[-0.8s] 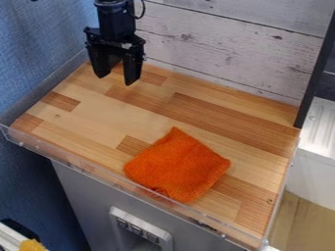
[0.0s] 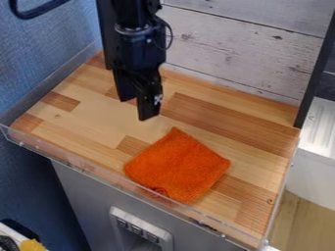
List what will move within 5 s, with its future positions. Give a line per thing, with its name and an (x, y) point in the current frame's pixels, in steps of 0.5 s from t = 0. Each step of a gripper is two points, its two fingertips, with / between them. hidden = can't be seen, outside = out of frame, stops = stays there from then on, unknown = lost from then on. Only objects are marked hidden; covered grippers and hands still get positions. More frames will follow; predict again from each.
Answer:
orange cloth: (177, 166) (177, 166) (177, 166) (177, 166) (177, 166) (177, 166) (178, 166) (178, 167) (158, 157) (134, 145) (119, 138)
black robot gripper: (127, 100)/(148, 119) (145, 116)/(156, 139) (164, 130)/(170, 154) (175, 144)/(177, 155) (176, 152)/(177, 158) (176, 159)/(177, 163) (177, 162)/(178, 166) (177, 166)/(179, 170) (157, 156)/(159, 159) (131, 142)/(134, 145) (115, 134)/(119, 136)

